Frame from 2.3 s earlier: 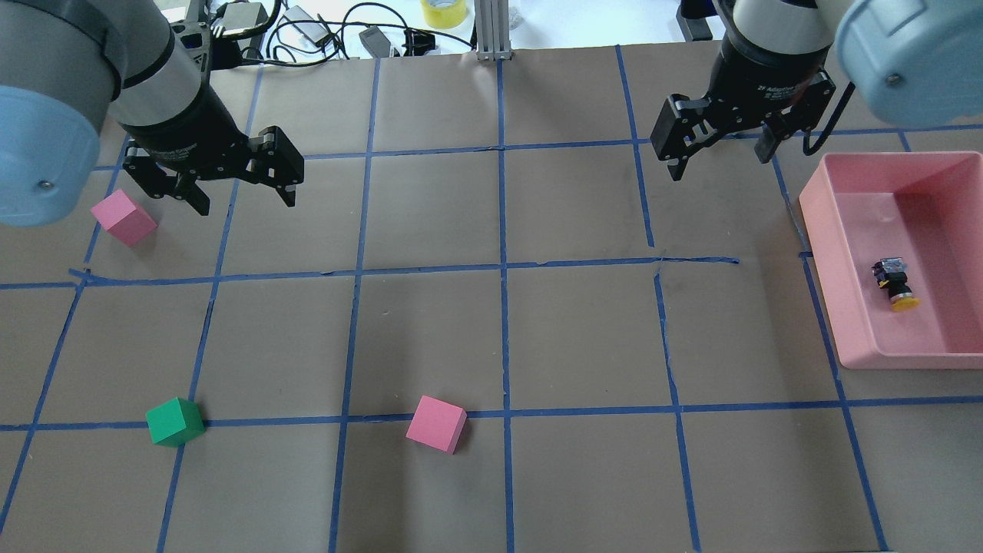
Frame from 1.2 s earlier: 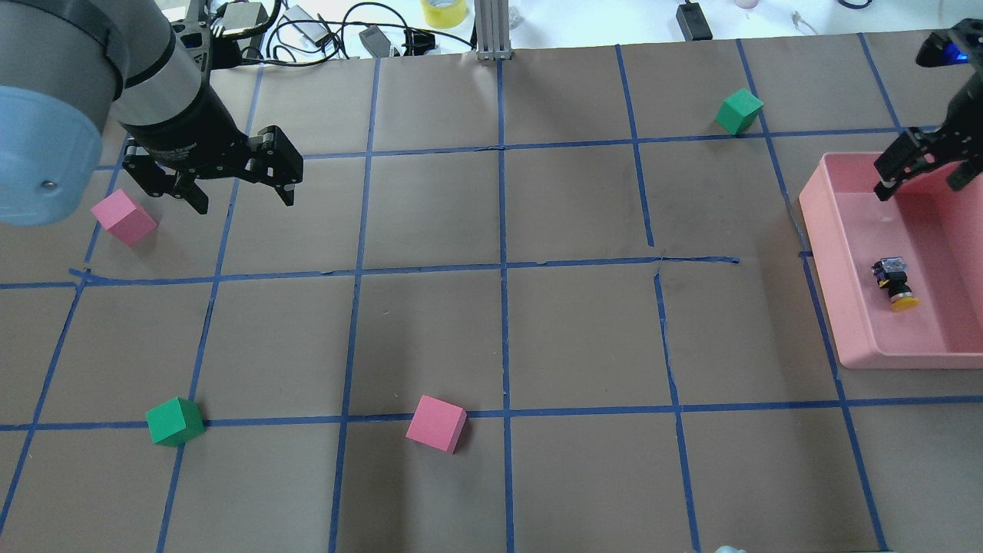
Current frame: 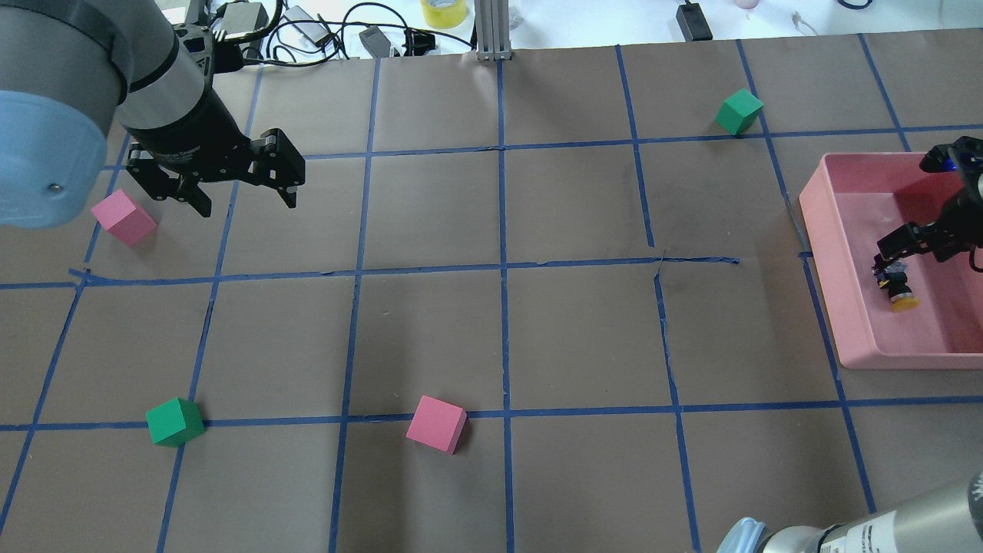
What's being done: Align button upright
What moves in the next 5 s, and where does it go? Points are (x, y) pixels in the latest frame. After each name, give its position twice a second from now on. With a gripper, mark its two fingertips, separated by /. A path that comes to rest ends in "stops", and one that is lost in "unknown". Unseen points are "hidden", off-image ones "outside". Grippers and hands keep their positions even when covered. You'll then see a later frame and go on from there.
black push button with yellow cap: (895, 284) (895, 284) (895, 284) (895, 284) (894, 285) (891, 285) (897, 277) (911, 253) (898, 165) (748, 144) (619, 181)
robot's right gripper: (882, 262)/(937, 257) (877, 266)/(932, 263) (869, 275)/(924, 273) (866, 278)/(921, 276) (863, 283)/(917, 281) (872, 285)/(899, 285) (876, 278)/(902, 277) (892, 252)/(920, 252) (868, 165)/(899, 162) (681, 151)/(711, 151) (529, 189)/(556, 189)

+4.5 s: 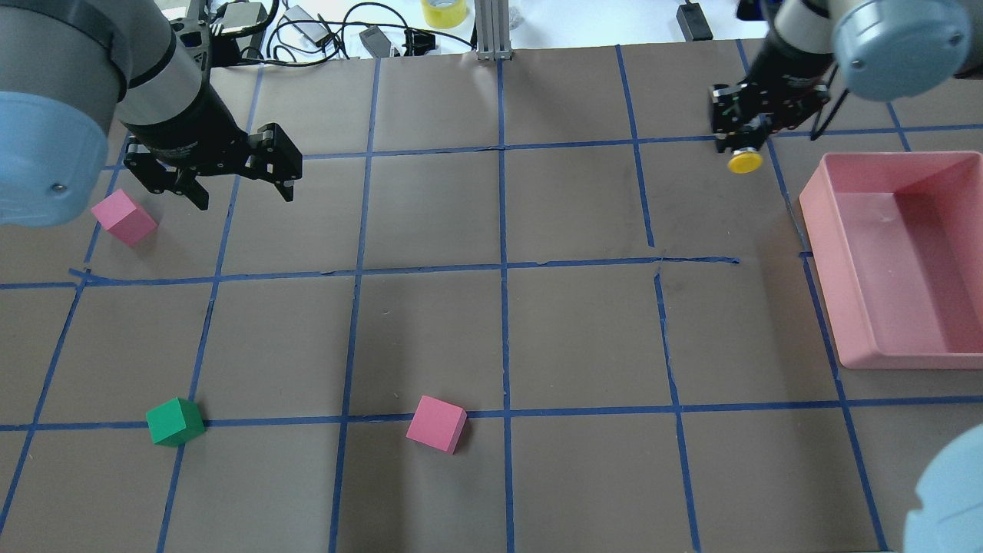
black push button with yellow cap: (742, 143) (614, 183) (496, 221) (498, 239) (499, 253) stops
robot's left gripper: (208, 204)/(286, 195) (207, 205)/(285, 196) (207, 205)/(285, 196) (206, 205)/(284, 196) (206, 204)/(284, 195) (206, 205)/(284, 196) (205, 210)/(283, 202) (246, 211)/(317, 204) (334, 214)/(395, 204) (412, 232)/(468, 219) (448, 255)/(500, 244)
robot's right gripper: (673, 152)/(704, 152) (525, 191)/(552, 191) (483, 226)/(508, 224) (485, 248)/(510, 246) (482, 255)/(511, 251) (477, 226)/(529, 210) (592, 168)/(654, 154) (667, 169)/(746, 157) (684, 167)/(768, 154) stops

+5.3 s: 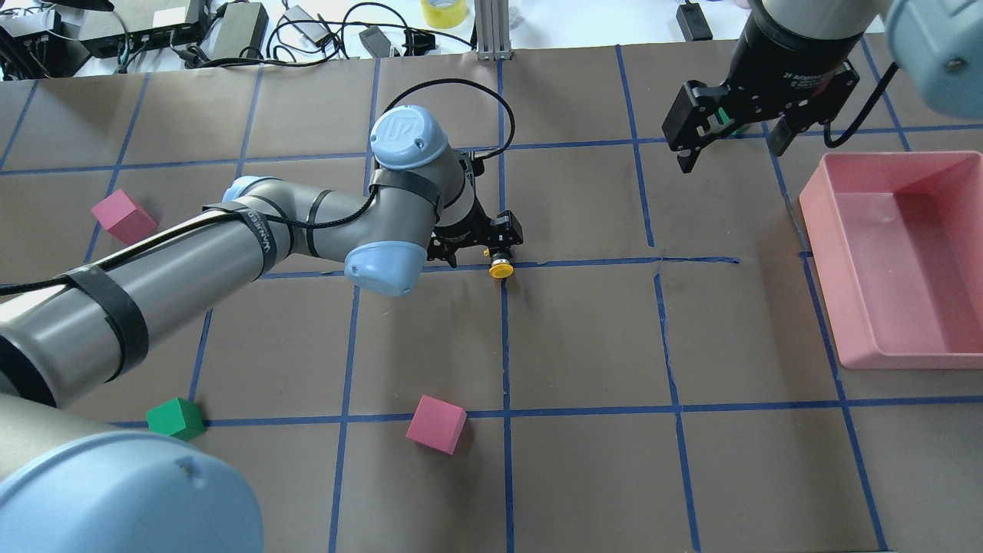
black push button with yellow cap: (499, 253) (497, 254) (495, 255) (493, 254) (494, 239) (505, 226) (502, 241) (496, 260) stops
robot's left gripper: (461, 271)/(512, 263) (473, 278)/(520, 270) (488, 277)/(511, 272) (487, 276)/(509, 267) (495, 258)/(511, 237) (515, 236)/(521, 210) (508, 251)/(510, 225) (506, 268)/(508, 244) stops

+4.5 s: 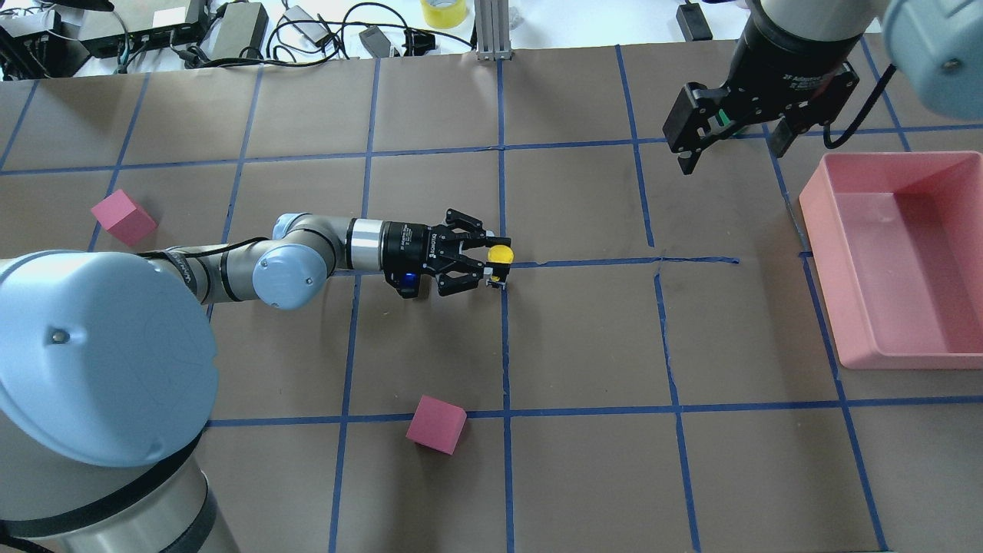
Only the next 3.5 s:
robot's left gripper: (509, 267)/(510, 245) (509, 267)/(510, 245) (501, 282)/(504, 240) (470, 239)/(477, 189) (402, 190)/(419, 132) (260, 209)/(317, 174) (171, 204)/(250, 182) (162, 200)/(242, 176)

